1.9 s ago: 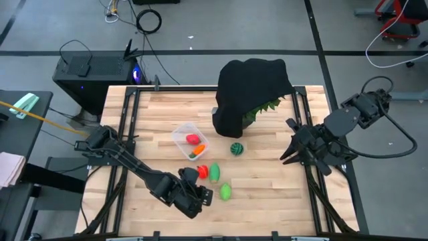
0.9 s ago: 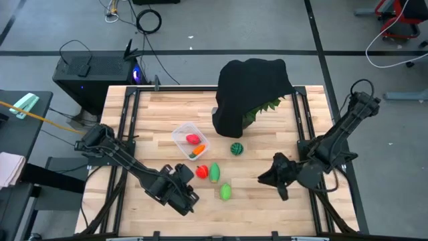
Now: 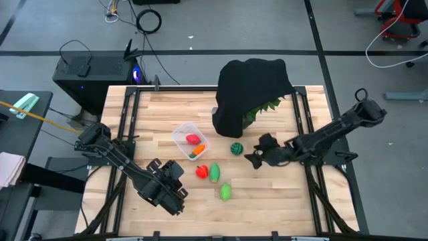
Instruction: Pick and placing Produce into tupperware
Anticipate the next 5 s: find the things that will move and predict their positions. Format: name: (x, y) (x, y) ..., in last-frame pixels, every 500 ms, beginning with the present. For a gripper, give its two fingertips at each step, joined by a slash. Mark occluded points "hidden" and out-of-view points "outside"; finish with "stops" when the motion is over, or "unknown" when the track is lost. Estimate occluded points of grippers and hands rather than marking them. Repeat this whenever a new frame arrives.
robot's right gripper: (244, 155)/(254, 147) (237, 156)/(246, 148) (236, 152)/(247, 146) (232, 145)/(245, 139) (229, 147)/(242, 141) (230, 149)/(244, 142) (230, 150)/(243, 143) (230, 150)/(243, 144) (231, 152)/(242, 146) stops

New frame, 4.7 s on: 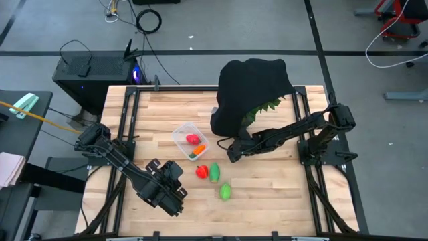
striped toy watermelon: hidden (233, 155) (225, 166) (216, 167) (206, 163) (197, 160) (191, 162) (191, 154) (191, 148) stops
robot's left gripper: (172, 173)/(177, 179) (172, 173)/(177, 179) (172, 173)/(177, 179) (172, 173)/(177, 179) (172, 172)/(177, 178) (171, 172)/(176, 178) (163, 174)/(168, 180) (160, 177)/(165, 183) stops
robot's right gripper: (232, 152)/(241, 147) (232, 157)/(241, 151) (221, 169)/(228, 161) (216, 175)/(221, 163) (207, 170)/(210, 156) (195, 166)/(199, 153) (187, 166)/(192, 154) (185, 156)/(192, 145) (188, 151)/(196, 141) (189, 151)/(197, 142) (191, 152)/(199, 142)

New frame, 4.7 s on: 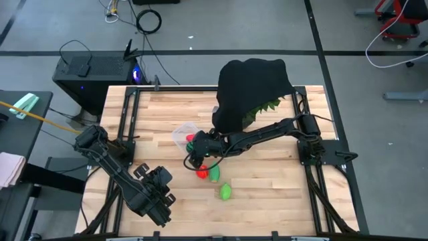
robot's right gripper: (190, 151)/(197, 142) (191, 153)/(199, 143) (191, 154)/(199, 144) (191, 154)/(199, 144) (188, 158)/(196, 147) (211, 184)/(212, 169) (231, 197)/(228, 182) (232, 209)/(224, 195) (231, 200)/(221, 189) stops

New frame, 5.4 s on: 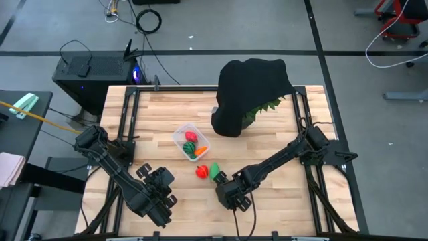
light green toy lime: hidden hidden (207, 194) (200, 178) (192, 157) (186, 141) (189, 146) hidden hidden hidden hidden
robot's right gripper: (230, 202)/(221, 192) (228, 200)/(221, 191) (215, 202)/(208, 192) (191, 176)/(189, 164) (181, 153)/(184, 142) (182, 144)/(188, 133) (186, 150)/(192, 141) (190, 146)/(197, 138) (192, 145)/(199, 138) (192, 148)/(199, 140) (190, 149)/(198, 140)

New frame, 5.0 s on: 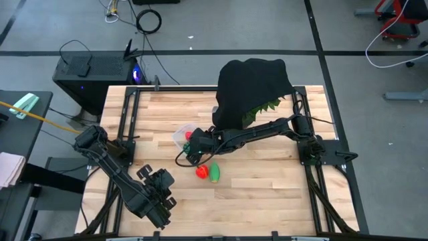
robot's right gripper: (190, 149)/(198, 140) (188, 163)/(194, 152) (218, 196)/(221, 182) (219, 194)/(226, 183) (210, 183)/(220, 176) (212, 173)/(222, 169) (215, 171)/(226, 167) (202, 169)/(214, 165) (205, 166)/(219, 162) (209, 167)/(225, 165) (209, 167)/(224, 166)

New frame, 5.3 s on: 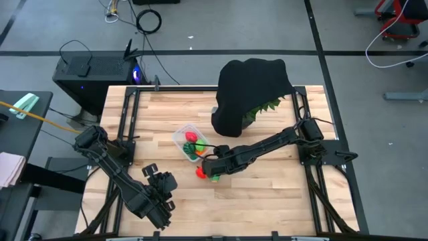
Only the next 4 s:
green toy cucumber: (214, 173) (214, 173) (214, 173) (214, 173) (214, 173) (214, 173) (213, 173) (212, 173) (205, 170)
robot's right gripper: (209, 168)/(224, 168) (207, 171)/(222, 171) (207, 173)/(221, 173) (207, 175)/(220, 174) (208, 174)/(219, 174) (208, 175)/(218, 173) (207, 175)/(217, 174) (205, 176)/(215, 173) (197, 175)/(207, 172)

